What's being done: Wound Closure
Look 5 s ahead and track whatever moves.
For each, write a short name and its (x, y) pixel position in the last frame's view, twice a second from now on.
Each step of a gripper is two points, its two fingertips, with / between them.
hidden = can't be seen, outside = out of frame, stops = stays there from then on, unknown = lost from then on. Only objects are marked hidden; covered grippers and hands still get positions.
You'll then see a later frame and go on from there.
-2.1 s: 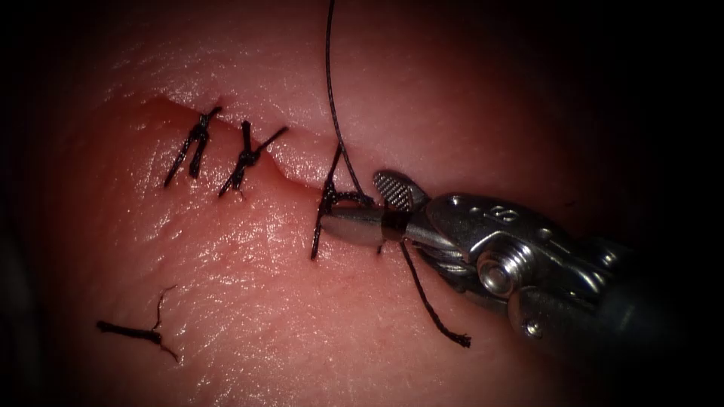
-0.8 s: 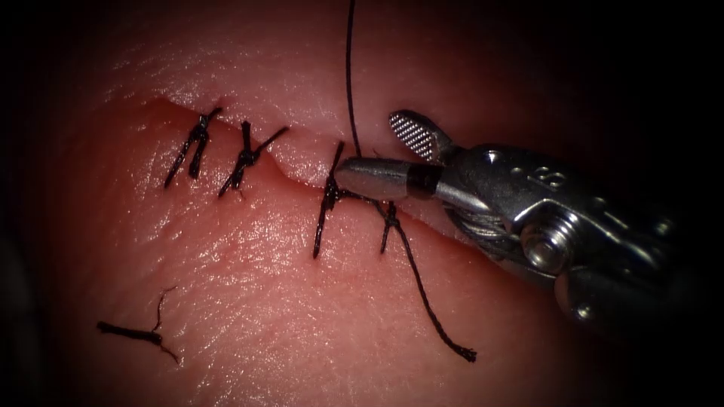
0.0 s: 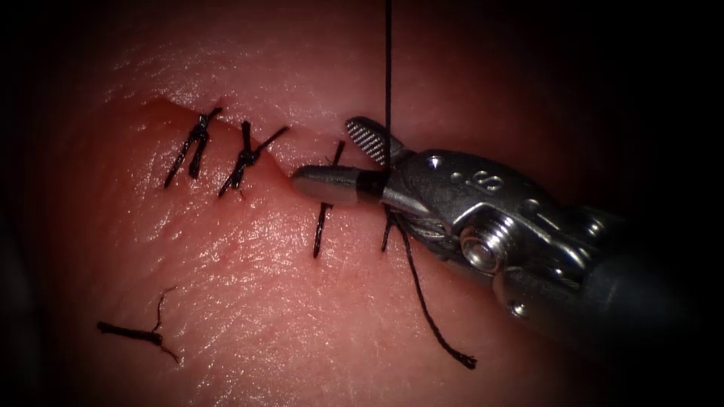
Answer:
long black suture thread: (388, 99) (394, 99) (389, 98) (384, 96) (394, 68) (417, 47) (454, 42) (475, 59) (485, 74) (452, 40) (421, 97)
black knotted suture tail: (422, 296) (424, 288) (423, 273) (421, 258) (427, 276) (430, 287) stops
left gripper: outside outside outside outside outside outside outside outside outside (524, 27)/(521, 46) (476, 80)/(474, 97)
right gripper: (292, 177)/(347, 121) (294, 176)/(347, 114) (288, 170)/(342, 109) (282, 163)/(337, 103) (318, 130)/(343, 101) (386, 106)/(409, 82) (486, 97)/(543, 44) (537, 92)/(598, 35) (535, 91)/(596, 36) (541, 95)/(603, 38) (550, 99)/(610, 43)

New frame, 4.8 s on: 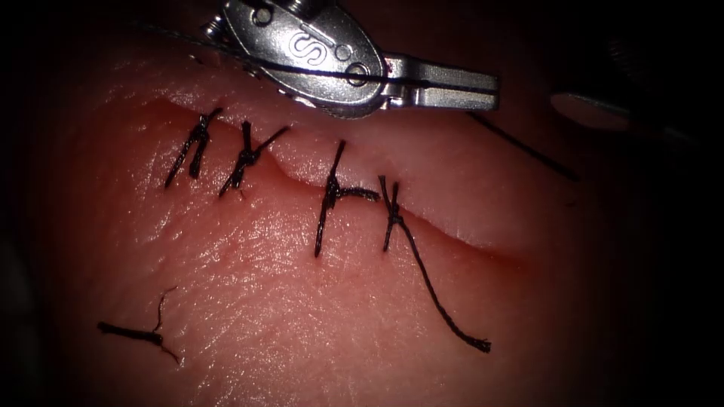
long black suture thread: (419, 86) (424, 113) (419, 113) (395, 104) (371, 95) (352, 101) (339, 130) (339, 156) (337, 170) (333, 177) (331, 203)
left gripper: (499, 84)/(497, 102) (441, 74)/(439, 89) (402, 47)/(399, 60) (361, 83)/(357, 97) (321, 119)/(315, 134) (309, 169)/(302, 186) (340, 240)/(334, 262) (418, 243)/(409, 298) (463, 218)/(441, 333) (465, 200)/(430, 354) (477, 255)/(455, 353)
right gripper: (551, 99)/(611, 43) (549, 99)/(610, 43) (545, 99)/(605, 43) (537, 98)/(598, 41) (530, 97)/(591, 39) (524, 96)/(586, 38) (521, 96)/(583, 38) (517, 95)/(577, 38) stops

